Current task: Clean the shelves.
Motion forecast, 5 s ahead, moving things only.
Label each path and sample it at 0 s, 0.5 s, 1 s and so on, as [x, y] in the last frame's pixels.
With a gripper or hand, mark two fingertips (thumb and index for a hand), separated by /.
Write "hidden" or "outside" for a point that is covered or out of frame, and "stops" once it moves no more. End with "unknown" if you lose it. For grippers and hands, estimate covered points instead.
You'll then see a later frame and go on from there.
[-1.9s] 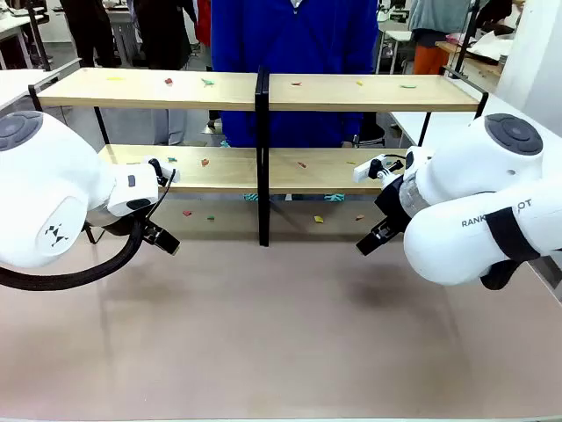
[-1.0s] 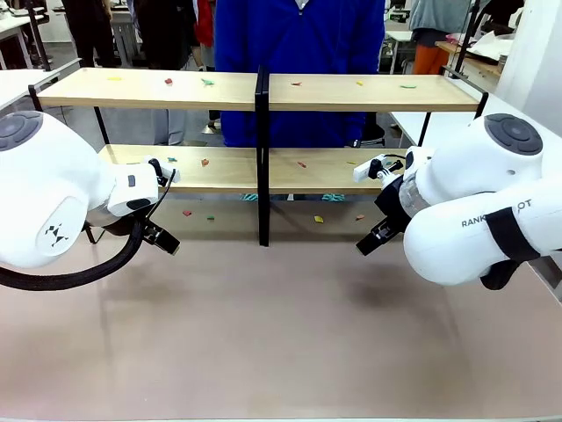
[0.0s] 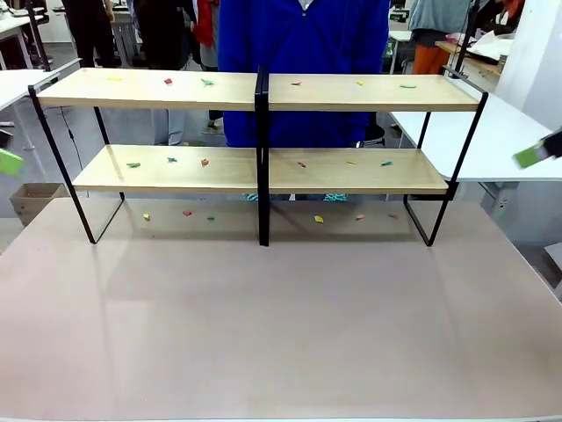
turquoise microfiber duster: [253, 193] [253, 193] [284, 137] [288, 70] [259, 4] hidden hidden hidden [170, 2] stops
robot's left gripper: [10, 159]/[0, 134] outside outside outside outside outside outside outside outside [19, 21]/[21, 43] outside/[67, 33]
robot's right gripper: [550, 141]/[524, 154] [556, 77]/[525, 88] [545, 70]/[513, 80] stops

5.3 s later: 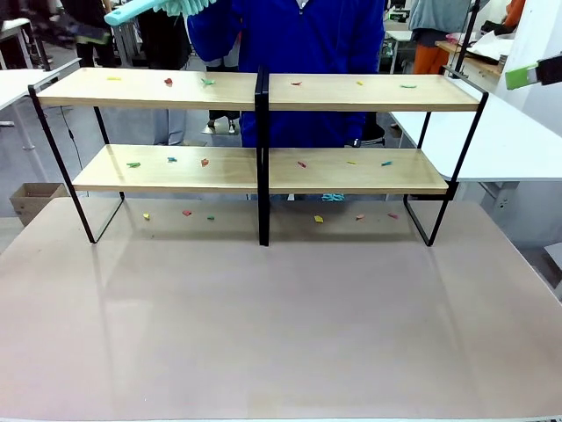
turquoise microfiber duster: [167, 2] [171, 3] [165, 2] [160, 2] [154, 2] hidden hidden hidden hidden [40, 134] [42, 254]
turquoise microfiber duster: [332, 194] [333, 194] [336, 195] [340, 195] [343, 195] hidden hidden hidden [279, 180] [287, 131] [288, 101]
hand on the left: outside outside outside outside [241, 4]/[227, 14] [243, 83]/[231, 90] [245, 163]/[235, 166] [250, 195]/[243, 197] [259, 164]/[252, 168] [264, 93]/[256, 100] [271, 64]/[261, 69]
hand on the right: outside outside outside outside outside outside [356, 195]/[362, 199] [345, 195]/[352, 198] outside [360, 160]/[364, 171] [357, 158]/[361, 168]
robot's left gripper: outside/[107, 37] outside/[153, 20] outside/[160, 9] outside/[170, 9] [165, 1]/[166, 9] outside outside outside outside outside outside

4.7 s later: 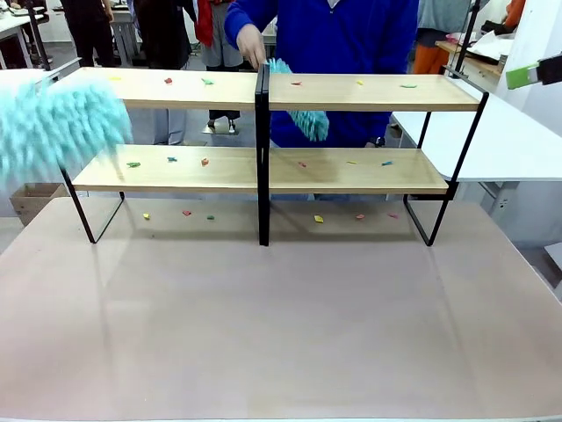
turquoise microfiber duster: [40, 134] [44, 334] [64, 349] [107, 305] [101, 273] [133, 256] [155, 244] [161, 238] [167, 233] [160, 225] [152, 217]
turquoise microfiber duster: [292, 98] [284, 102] [284, 122] [295, 134] [321, 135] [354, 137] [377, 137] [388, 133] [398, 130] [335, 160] [272, 189]
red paper scrap: [301, 164] [301, 164] [302, 164] [303, 164] hidden hidden hidden hidden [472, 222] stops
yellow paper scrap: [351, 163] [351, 163] [351, 163] [351, 163] [351, 163] hidden hidden hidden [456, 218] stops
teal paper scrap: [386, 164] [386, 164] [386, 164] [386, 164] [386, 164] hidden hidden hidden [445, 228] stops
hand on the left: [264, 61]/[256, 68] [275, 66]/[264, 70] [292, 76]/[283, 81] outside outside outside [365, 110]/[356, 118] [369, 110]/[361, 117] [372, 110]/[365, 116] outside outside
robot's left gripper: outside outside outside [6, 331]/[7, 331] [1, 297]/[0, 298] [81, 283]/[79, 284] [122, 271]/[118, 272] [132, 259]/[128, 260] [135, 260]/[131, 261] [146, 266]/[141, 267] [141, 250]/[136, 252]

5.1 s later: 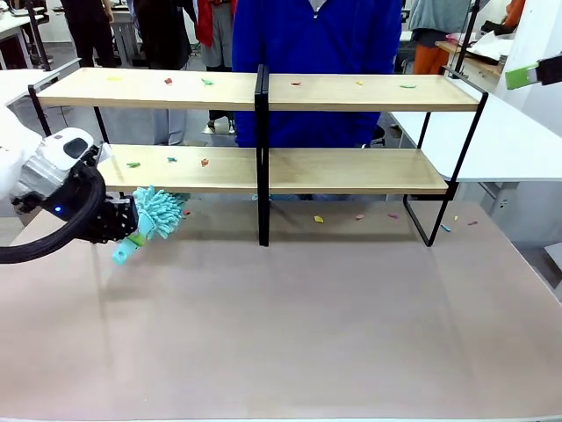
turquoise microfiber duster: [151, 215] [161, 228] [163, 235] [139, 225] [113, 229] [107, 228] [136, 226] [156, 225] [147, 262] [110, 280] [65, 228]
turquoise microfiber duster: [259, 195] hidden hidden [256, 195] [282, 177] [317, 105] [267, 68] [227, 47] [160, 45] [133, 44] [118, 42]
red paper scrap: [186, 213] hidden hidden hidden hidden [130, 208] hidden hidden hidden [221, 279] [221, 279]
hand on the left: outside [251, 195]/[244, 197] [251, 195]/[245, 198] outside outside [275, 65]/[262, 72] [250, 29]/[236, 38] [230, 11]/[214, 18] [190, 12]/[177, 11] [170, 12]/[158, 10] [157, 12]/[145, 8]
robot's left gripper: [143, 244]/[138, 246] [151, 260]/[146, 261] [152, 267]/[147, 269] [143, 258]/[138, 261] [126, 264]/[120, 267] [126, 260]/[121, 263] [156, 252]/[151, 255] [156, 256]/[151, 258] [119, 287]/[114, 288] [42, 312]/[40, 315] outside

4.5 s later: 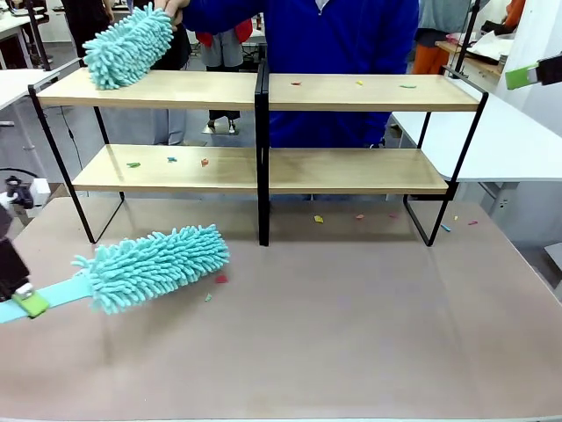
turquoise microfiber duster: [110, 280] [65, 228] [20, 177] [2, 156] [2, 156] [18, 239] [83, 277] [151, 264] [183, 247] [173, 243] [133, 248]
turquoise microfiber duster: [133, 44] [118, 42] [104, 41] [83, 2] [239, 47] [276, 193] hidden [254, 196] [262, 195] [303, 171] [332, 12]
hand on the left: [170, 12]/[158, 10] [157, 12]/[145, 8] [143, 12]/[131, 7] outside [204, 37]/[193, 46] outside [249, 196]/[241, 198] outside outside [281, 136]/[275, 142] [294, 12]/[287, 25]
robot's left gripper: [42, 312]/[40, 315] outside outside outside outside outside outside [124, 292]/[120, 292] [157, 282]/[152, 283] [156, 276]/[150, 277] [120, 279]/[113, 280]

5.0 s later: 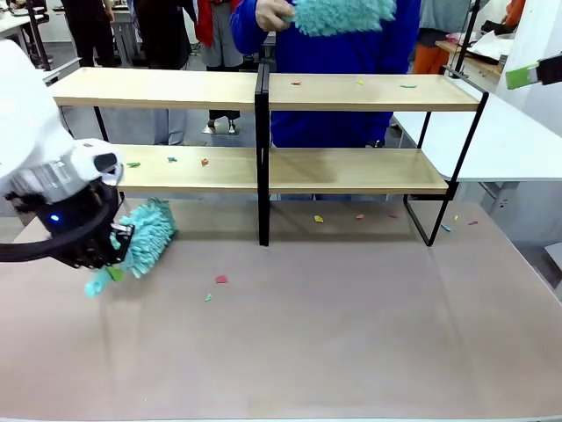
turquoise microfiber duster: [133, 248] [96, 265] [59, 282] [44, 268] [20, 133] [11, 102] [12, 106] [22, 139] [37, 192] [88, 303] [157, 355]
turquoise microfiber duster: [332, 12] [322, 29] [313, 46] [340, 53] [382, 56] [408, 55] [422, 40] [389, 83] [325, 166] hidden hidden
red paper scrap: [296, 84] hidden hidden hidden hidden hidden [471, 216] stops
yellow paper scrap: [359, 83] [359, 83] [359, 83] hidden hidden hidden [474, 237] stops
green paper scrap: [407, 86] [407, 86] [407, 86] [407, 86] [417, 87] [443, 90] hidden hidden hidden hidden hidden
hand on the left: [294, 12]/[287, 25] [297, 17]/[290, 30] [301, 22]/[294, 35] [326, 27]/[321, 44] [363, 33]/[355, 50] [382, 35]/[374, 51] [388, 28]/[380, 45] [358, 65]/[350, 79] [305, 132]/[295, 140] outside [249, 196]/[241, 198]
robot's left gripper: [120, 279]/[113, 280] [23, 277]/[14, 278] outside outside outside outside outside outside outside outside outside

